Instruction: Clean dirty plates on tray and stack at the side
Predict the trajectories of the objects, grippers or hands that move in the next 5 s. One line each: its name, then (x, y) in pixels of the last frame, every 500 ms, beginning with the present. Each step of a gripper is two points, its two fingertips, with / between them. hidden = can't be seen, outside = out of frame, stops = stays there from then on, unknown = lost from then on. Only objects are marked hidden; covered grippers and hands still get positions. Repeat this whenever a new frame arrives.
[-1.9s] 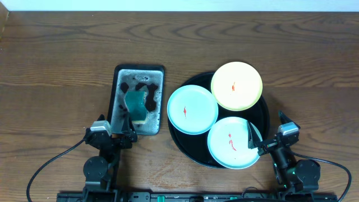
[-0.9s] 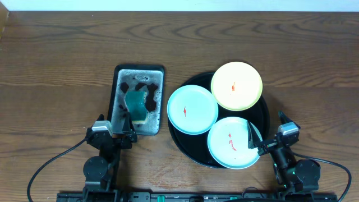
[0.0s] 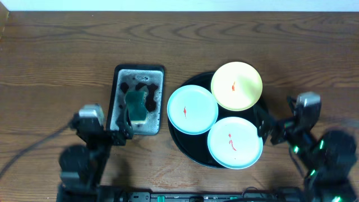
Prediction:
green and yellow sponge: (136, 107) (136, 107) (136, 107) (136, 107) (136, 107) (136, 107) (137, 108) (137, 108) (136, 108) (150, 108) (174, 106)
robot's left gripper: (100, 104)/(127, 104) (113, 102)/(139, 99) (120, 109)/(142, 104) (119, 111)/(140, 106) (116, 108)/(138, 103) (117, 103)/(139, 98) (130, 107)/(139, 105) (131, 107)/(140, 105) (136, 107)/(138, 107) (136, 107)/(137, 107) (164, 94)/(165, 94)
robot's right gripper: (255, 103)/(285, 96) (238, 82)/(262, 83) (213, 103)/(229, 101) (210, 111)/(220, 111) (214, 106)/(217, 106) (217, 108)/(217, 108) (218, 109)/(218, 109) (220, 111)/(220, 111) (220, 111)/(220, 111) (225, 111)/(225, 111) (221, 106)/(221, 106)

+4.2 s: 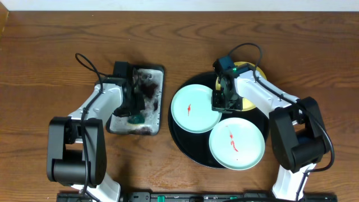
green and yellow sponge: (136, 109) (159, 107) (183, 105) (191, 104) (190, 104) (187, 104) (181, 101) (176, 99) (151, 99) (134, 101) (132, 102)
light blue plate: (196, 108) (197, 109) (197, 110) (197, 109) (197, 107) (196, 106) (197, 106) (197, 106) (200, 103) (205, 100) (208, 98)
light blue plate: (237, 144) (240, 141) (242, 139) (242, 139) (239, 142) (237, 143) (236, 143) (236, 144) (238, 142) stops
robot's left gripper: (135, 110)/(137, 110) (144, 105)/(145, 105) (184, 95)/(185, 95) (198, 110)/(199, 110) (177, 105)/(178, 105) (206, 106)/(207, 106) (197, 108)/(199, 108) (174, 98)/(175, 98) (152, 86)/(154, 86) (125, 100)/(135, 98) (121, 102)/(142, 97)
robot's right gripper: (223, 111)/(223, 111) (223, 108)/(223, 108) (221, 106)/(221, 106) (221, 108)/(221, 108) (221, 110)/(221, 110) (222, 110)/(222, 110) (222, 110)/(222, 110) (222, 110)/(222, 110) (222, 107)/(222, 107) (231, 95)/(231, 95) (227, 91)/(227, 91)

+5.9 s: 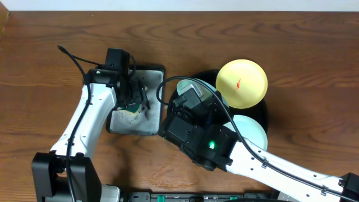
light blue plate: (203, 98) (199, 96) (195, 94) (228, 82) (294, 80) (307, 88) (306, 98) stops
light blue plate: (240, 141) (240, 141) (240, 141) (240, 141) (240, 141) (240, 141) (240, 141) (240, 141) (223, 126) (210, 120) (206, 123)
robot's right gripper: (218, 93)/(218, 93) (218, 92)/(218, 92) (214, 89)/(214, 89) (258, 77)/(258, 77) (330, 89)/(330, 89) (326, 111)/(331, 117) (286, 95)/(297, 102) (255, 131)/(267, 134) (249, 131)/(249, 131) (231, 123)/(232, 123) (234, 106)/(241, 106)

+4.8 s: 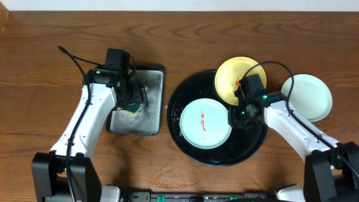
green and yellow sponge: (133, 100) (133, 100) (133, 103) (136, 110) (137, 109) (158, 112) (180, 115) (203, 119) (198, 119) (194, 119) (209, 120)
robot's left gripper: (120, 102)/(143, 97) (122, 90)/(137, 87) (135, 104)/(137, 104) (129, 109)/(146, 108) (138, 109)/(140, 109) (142, 101)/(144, 101) (179, 105)/(180, 105) (206, 118)/(208, 118) (204, 125)/(205, 125) (188, 117)/(190, 117) (214, 122)/(216, 122)
robot's right gripper: (230, 121)/(236, 121) (235, 106)/(242, 105) (236, 107)/(242, 107) (236, 107)/(242, 107) (235, 105)/(242, 105) (234, 118)/(239, 118) (229, 121)/(229, 121) (231, 122)/(231, 122) stops

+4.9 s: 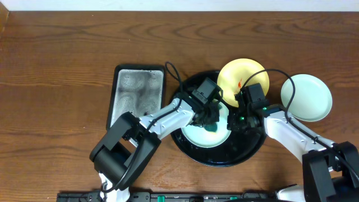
green and yellow sponge: (211, 118) (198, 130) (196, 121) (207, 127) (199, 122) (187, 111) (175, 109) (161, 113) (147, 117) (144, 118) (144, 118)
light blue plate: (206, 123) (207, 124) (205, 122) (206, 123) (206, 123) (207, 123) (211, 122) (218, 121) (224, 119) stops
robot's left gripper: (213, 120)/(215, 120) (194, 129)/(196, 129) (192, 119)/(194, 119) (218, 125)/(219, 125) (194, 129)/(195, 129) (185, 104)/(187, 104) (142, 88)/(145, 87) (131, 98)/(141, 95) (128, 97)/(144, 92) (122, 98)/(145, 92) (122, 98)/(145, 92)
robot's right gripper: (231, 123)/(231, 123) (231, 123)/(231, 123) (230, 125)/(230, 125) (231, 124)/(231, 124) (231, 124)/(231, 124) (231, 124)/(231, 124) (242, 120)/(242, 120) (250, 106)/(250, 106) (247, 106)/(247, 106) (241, 105)/(241, 105) (234, 106)/(234, 106)

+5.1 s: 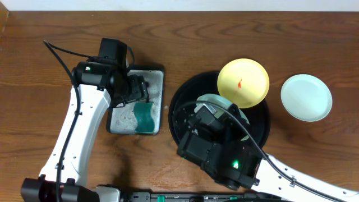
light blue plate: (223, 116) (223, 114) (223, 114) (223, 114) (223, 114) (223, 114) (223, 113) (245, 95) (298, 89) (308, 99) (306, 98)
robot's right gripper: (234, 106)/(234, 106) (234, 105)/(234, 105) (234, 105)/(234, 105) (234, 105)/(234, 105) (234, 105)/(234, 105) (234, 105)/(234, 105) (235, 105)/(235, 105) (270, 88)/(270, 88) (337, 103)/(337, 103) (322, 85)/(331, 95) (263, 75)/(277, 76)

